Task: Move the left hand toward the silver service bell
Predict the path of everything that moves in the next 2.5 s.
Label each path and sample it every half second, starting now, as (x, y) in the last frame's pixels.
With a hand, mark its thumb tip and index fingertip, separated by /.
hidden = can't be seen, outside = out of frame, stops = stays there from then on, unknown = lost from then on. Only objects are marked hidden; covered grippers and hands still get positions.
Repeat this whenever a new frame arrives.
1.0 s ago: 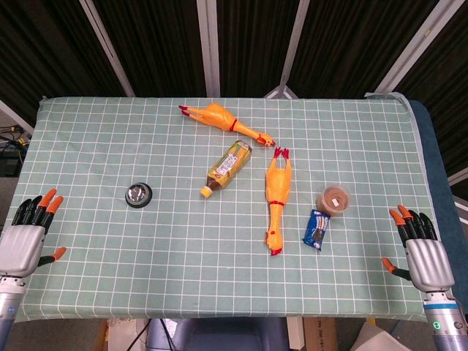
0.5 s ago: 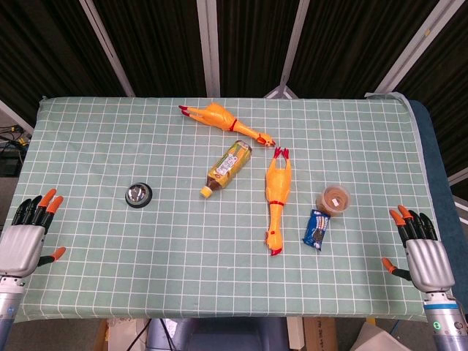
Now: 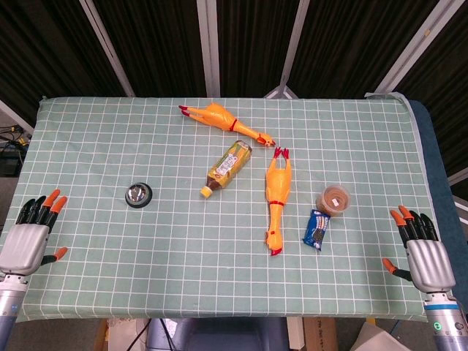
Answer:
left robot hand: (66, 249)/(65, 197) (99, 221)/(110, 186) (122, 216)/(136, 185) (125, 216)/(138, 185) (122, 212)/(132, 176) (98, 240)/(103, 191)

